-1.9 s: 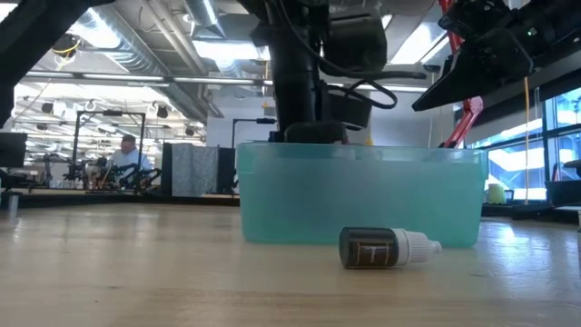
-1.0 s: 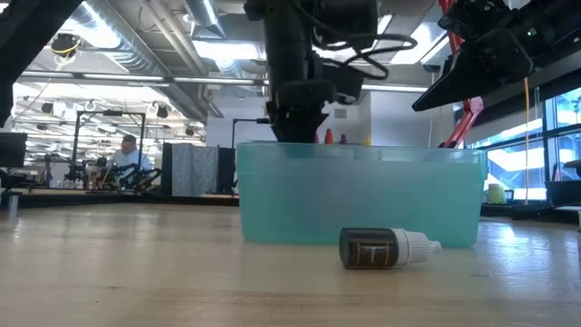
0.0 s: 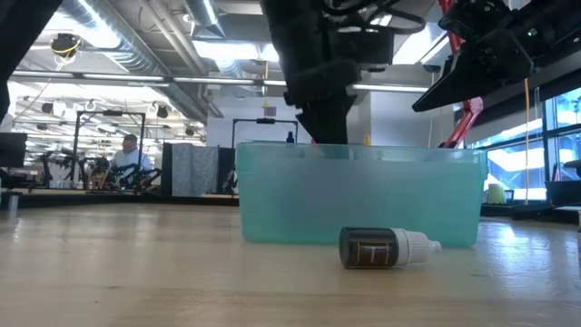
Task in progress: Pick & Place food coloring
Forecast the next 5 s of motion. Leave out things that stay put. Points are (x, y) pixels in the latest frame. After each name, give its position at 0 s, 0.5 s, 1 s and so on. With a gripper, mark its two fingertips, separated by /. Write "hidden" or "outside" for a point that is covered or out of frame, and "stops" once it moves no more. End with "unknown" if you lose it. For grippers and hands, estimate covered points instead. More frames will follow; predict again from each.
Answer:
blue-capped bottle: (290, 176) (290, 176) (283, 176) stops
pink-capped bottle: (314, 177) hidden (300, 177) hidden (300, 177) stops
robot's left gripper: (341, 164)/(344, 169) (339, 174)/(344, 181) (336, 172)/(341, 180) (327, 192)/(330, 201) (317, 143)/(319, 147) (276, 65)/(276, 58) (229, 72)/(228, 66) stops
robot's right gripper: (417, 109)/(414, 109) (417, 109)/(414, 109) (416, 109)/(414, 109) (417, 109)/(414, 109) (418, 111)/(415, 112) (418, 110)/(415, 111) outside/(424, 43) outside outside outside outside

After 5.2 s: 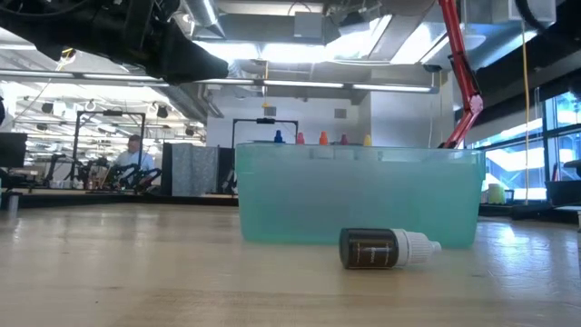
dark food coloring bottle: hidden (491, 80) (388, 101) hidden hidden hidden hidden hidden hidden hidden hidden
robot's right gripper: outside (469, 69)/(467, 74) (388, 104)/(386, 107) (383, 165)/(381, 166) (389, 189)/(386, 189) stops

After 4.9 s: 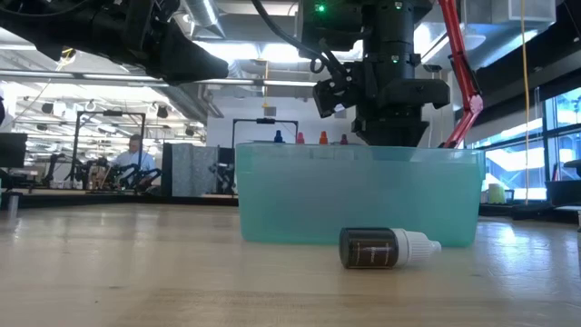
pink food coloring bottle: hidden hidden hidden hidden hidden hidden hidden (505, 108) (402, 127) hidden hidden
robot's right gripper: (390, 189)/(385, 188) (412, 160)/(403, 159) outside/(578, 94) outside outside outside outside (476, 98)/(472, 101) (399, 155)/(395, 155) (407, 199)/(400, 197) (410, 202)/(400, 200)

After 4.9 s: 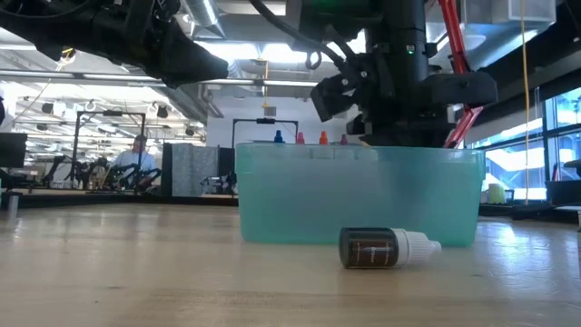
robot's left gripper: (229, 75)/(228, 68) (229, 75)/(228, 68) (230, 72)/(229, 65) (129, 118)/(136, 107) (25, 153)/(40, 148) outside/(8, 173) outside/(11, 182) outside outside outside outside
robot's right gripper: (410, 202)/(401, 200) (414, 165)/(402, 165) (454, 117)/(445, 122) (445, 112)/(437, 118) (447, 118)/(436, 121) (447, 118)/(436, 121) (447, 118)/(436, 122) (418, 111)/(416, 114) (415, 113)/(416, 119) (436, 113)/(432, 123) (436, 113)/(431, 123)

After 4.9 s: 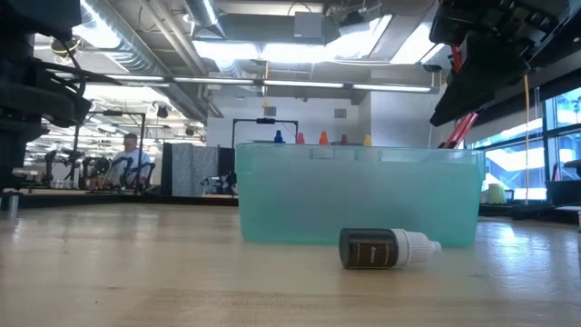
robot's left gripper: outside outside (229, 33)/(230, 23) (303, 83)/(304, 79) (293, 170)/(293, 170) (286, 192)/(286, 193) (285, 192)/(285, 193) (283, 176)/(282, 177) (296, 92)/(294, 85) (256, 29)/(245, 9) (208, 29)/(191, 2)
robot's right gripper: (436, 113)/(432, 123) (435, 113)/(431, 123) (436, 113)/(431, 123) (436, 114)/(431, 123) (438, 116)/(432, 124) (438, 116)/(432, 124) (437, 115)/(431, 123) (435, 102)/(428, 112) (447, 68)/(436, 83) (434, 55)/(422, 73) outside/(492, 27)

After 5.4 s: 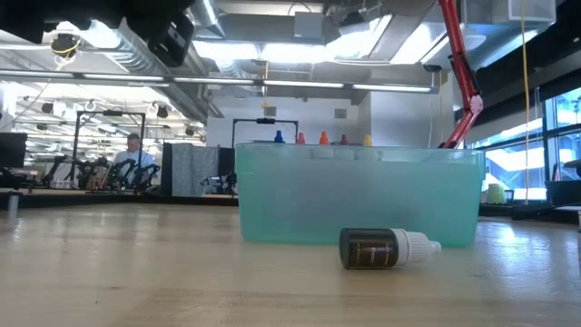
robot's left gripper: outside outside outside (214, 5)/outside (214, 5)/outside (215, 5)/outside (214, 7)/outside (213, 12)/outside (213, 11)/outside (213, 11)/outside (200, 10)/outside
robot's right gripper: outside outside outside outside outside (445, 77)/(439, 79) (368, 155)/(364, 155) (376, 201)/(367, 197) (379, 186)/(363, 183) (413, 96)/(395, 101) (493, 39)/(461, 57)

